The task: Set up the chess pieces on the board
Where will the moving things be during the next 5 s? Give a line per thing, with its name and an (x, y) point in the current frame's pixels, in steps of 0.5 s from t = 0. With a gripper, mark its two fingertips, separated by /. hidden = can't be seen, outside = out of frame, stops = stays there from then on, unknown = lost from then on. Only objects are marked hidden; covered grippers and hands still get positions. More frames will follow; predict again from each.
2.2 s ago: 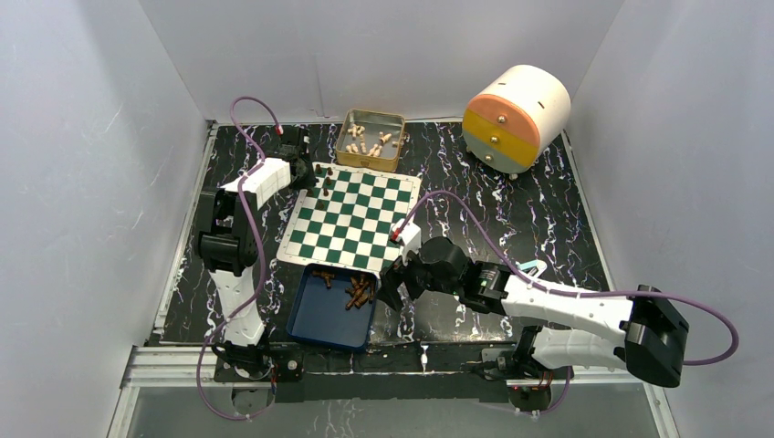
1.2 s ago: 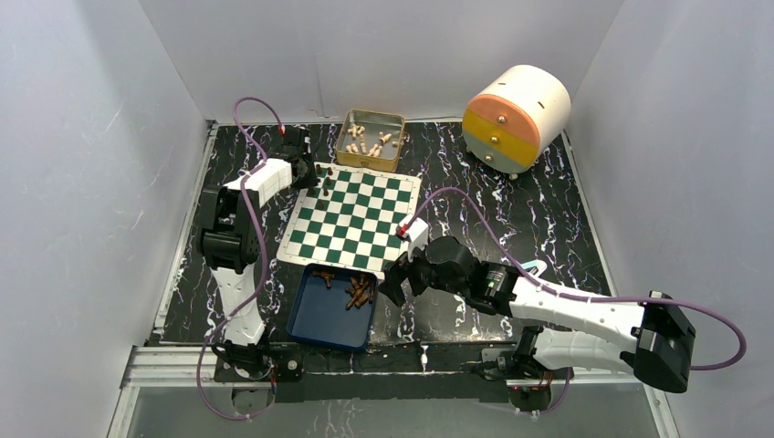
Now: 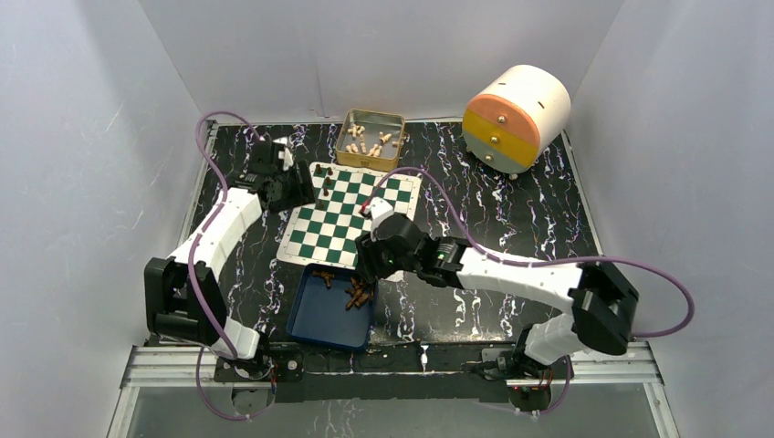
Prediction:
dark brown chess piece: (354, 283) hidden hidden hidden hidden hidden hidden (377, 254) (370, 240) (363, 225) (357, 217)
dark brown chess piece: (353, 292) hidden hidden hidden hidden hidden hidden hidden hidden hidden (364, 212)
dark brown chess piece: (352, 301) (352, 301) hidden hidden hidden hidden (383, 254) (376, 258) (372, 246) (367, 234) (363, 226)
dark brown chess piece: (362, 289) hidden hidden hidden hidden hidden hidden hidden hidden hidden (366, 205)
left gripper: (311, 203)/(314, 194) (306, 226)/(310, 218) (306, 226)/(311, 219) (306, 226)/(311, 219) (306, 224)/(311, 216) (306, 202)/(313, 194) (320, 205)/(327, 197) (326, 211)/(334, 201) (331, 214)/(339, 204) (337, 217)/(344, 207) (342, 220)/(347, 208)
right gripper: (359, 273)/(369, 284) (343, 287)/(359, 299) (346, 291)/(361, 298) (349, 293)/(360, 297) (351, 291)/(359, 294) (355, 281)/(362, 285) (369, 249)/(375, 254) (368, 238)/(374, 244) (367, 220)/(372, 226) (367, 203)/(370, 209) (365, 191)/(367, 197)

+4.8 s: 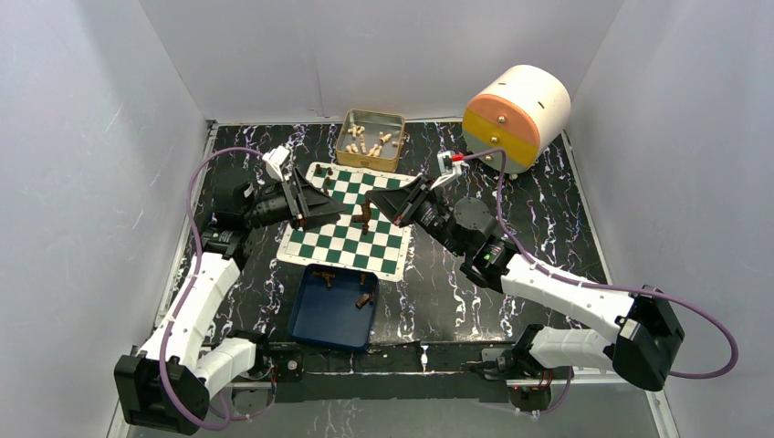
dark brown chess piece: (359, 218) (354, 215) (350, 212) (351, 214) (352, 214) (353, 213) (351, 207) (316, 183) hidden hidden hidden
dark brown chess piece: (366, 214) (362, 209) (359, 206) (353, 209) (357, 211) (362, 213) (367, 216) (372, 231) (369, 243) stops
dark brown chess piece: (365, 227) (360, 224) (357, 220) (352, 223) (356, 224) (360, 226) (367, 230) (374, 245) (373, 255) stops
dark brown chess piece: (368, 207) (364, 203) (362, 198) (354, 202) (359, 204) (363, 205) (368, 209) (371, 226) (368, 238) stops
left gripper: (340, 219)/(347, 208) (345, 220)/(347, 207) (347, 221)/(350, 207) (351, 219)/(354, 207) (351, 216)/(353, 206) (351, 213)/(353, 206) (347, 205)/(348, 200) (312, 185)/(316, 180) (300, 180)/(306, 178) (303, 182)/(309, 179) (306, 183)/(312, 180)
right gripper: (366, 194)/(369, 200) (363, 189)/(365, 195) (363, 185)/(365, 191) (358, 188)/(360, 194) (361, 190)/(363, 196) (364, 192)/(366, 198) (368, 197)/(370, 203) (368, 215)/(371, 221) (363, 226)/(367, 232) stops

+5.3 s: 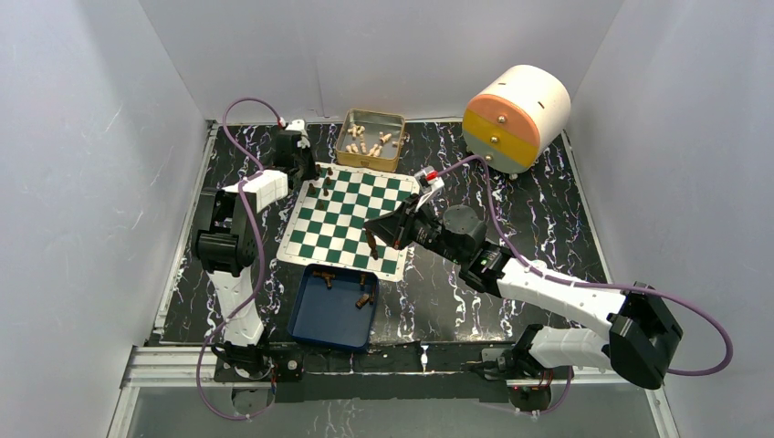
dark brown chess piece: (371, 240) (373, 240) (373, 240) (373, 240) (373, 240) (368, 239) (364, 227) (361, 210) (358, 200) (358, 206) (360, 228)
dark brown chess piece: (374, 252) (375, 250) (375, 250) (375, 250) (375, 250) (370, 251) (363, 240) (357, 222) (354, 212) (356, 218) (364, 241)
dark brown chess piece: (370, 235) (371, 235) (371, 235) (371, 235) (371, 235) (367, 234) (365, 221) (364, 204) (362, 194) (360, 200) (359, 224)
left gripper: (308, 184)/(314, 180) (311, 185)/(317, 182) (312, 185)/(319, 182) (312, 184)/(321, 181) (311, 183)/(324, 179) (307, 169)/(318, 164) (324, 197)/(333, 190) (338, 215)/(344, 204) (340, 213)/(344, 200) (343, 214)/(345, 199) (347, 218)/(346, 204)
right gripper: (364, 223)/(368, 229) (365, 223)/(369, 229) (365, 223)/(369, 229) (365, 223)/(369, 229) (365, 223)/(369, 229) (363, 222)/(367, 228) (364, 208)/(367, 214) (365, 188)/(367, 194) (364, 179)/(366, 185) (361, 186)/(363, 192) (355, 212)/(358, 218)

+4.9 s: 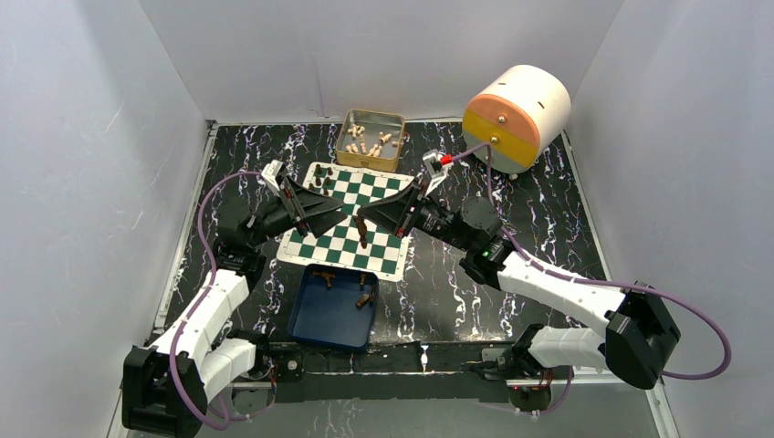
dark brown chess piece: (360, 227) (358, 230) (354, 228) (355, 229) (352, 219) (322, 175) (310, 152) hidden (310, 152) stops
dark brown chess piece: (364, 240) (363, 243) (358, 240) (358, 241) (366, 240) (385, 244) (394, 246) (389, 238) (381, 205) (373, 181) (373, 176)
dark brown chess piece: (359, 223) (356, 226) (353, 224) (354, 224) (361, 224) (382, 232) (390, 235) (388, 224) (385, 191) (379, 168) (380, 165)
left gripper: (346, 218)/(346, 203) (349, 220)/(348, 206) (351, 223)/(351, 211) (352, 221)/(352, 217) (350, 219)/(351, 214) (332, 201)/(336, 196) (315, 181)/(321, 175) (335, 196)/(344, 187) (356, 201)/(360, 188) (372, 199)/(370, 184) (368, 190)/(370, 181)
right gripper: (357, 211)/(359, 217) (351, 215)/(355, 221) (349, 213)/(352, 219) (351, 213)/(353, 219) (356, 213)/(359, 219) (375, 218)/(379, 224) (383, 220)/(387, 226) (384, 207)/(387, 213) (387, 173)/(388, 180) (384, 156)/(384, 162) (384, 152)/(384, 158)

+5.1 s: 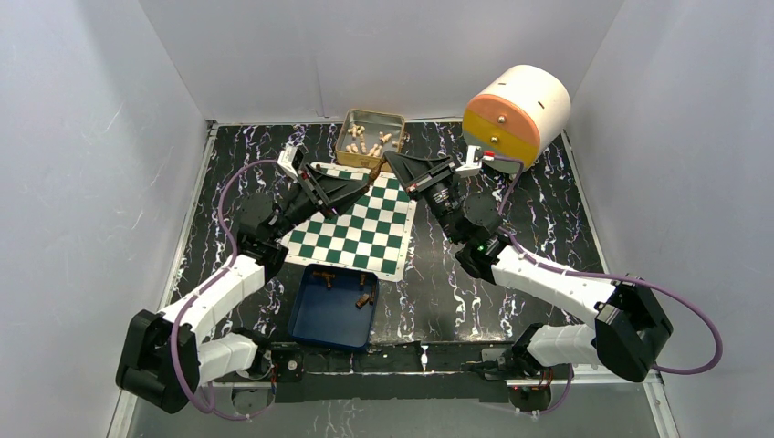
dark brown chess piece: (373, 175) (370, 175) (328, 193) (292, 206) (280, 199) (298, 211) (298, 212) (300, 221) stops
dark brown chess piece: (380, 165) (380, 163) (406, 193) (427, 218) (427, 224) stops
left gripper: (368, 189)/(370, 180) (366, 183)/(368, 178) (324, 196)/(326, 192) (287, 205)/(291, 202) (277, 197)/(283, 195) (294, 207)/(299, 206) (294, 208)/(299, 207) (296, 217)/(302, 216) (297, 219)/(304, 218) (296, 220)/(306, 218) (296, 214)/(310, 211)
right gripper: (385, 151)/(385, 157) (386, 150)/(386, 156) (408, 179)/(409, 185) (425, 203)/(428, 209) (424, 211)/(427, 217) stops

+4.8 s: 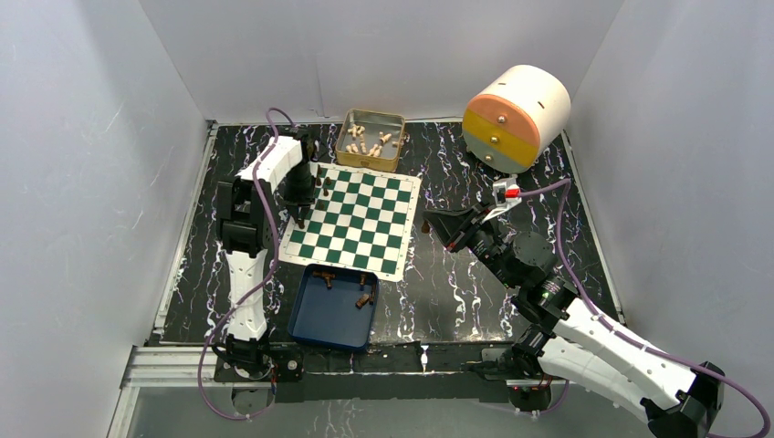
dark brown chess piece: (426, 225) (425, 228) (419, 226) (411, 220) (404, 215) (396, 209) (397, 206) (400, 201) (398, 193) (398, 193) (395, 202)
left gripper: (295, 220)/(307, 218) (299, 202)/(314, 199) (341, 189)/(353, 185) (375, 191)/(382, 185) (384, 200)/(390, 192) (394, 209)/(398, 199) (395, 207)/(398, 198) (400, 199)/(403, 193) (398, 194)/(400, 188) (397, 194)/(400, 189) (393, 198)/(397, 192)
right gripper: (423, 212)/(426, 218) (422, 215)/(424, 221) (414, 212)/(418, 218) (406, 206)/(410, 212) (400, 201)/(403, 207) (393, 195)/(396, 201) (393, 191)/(397, 197) (400, 194)/(402, 203) (399, 193)/(392, 204) (398, 195)/(394, 205) (395, 202)/(392, 212)

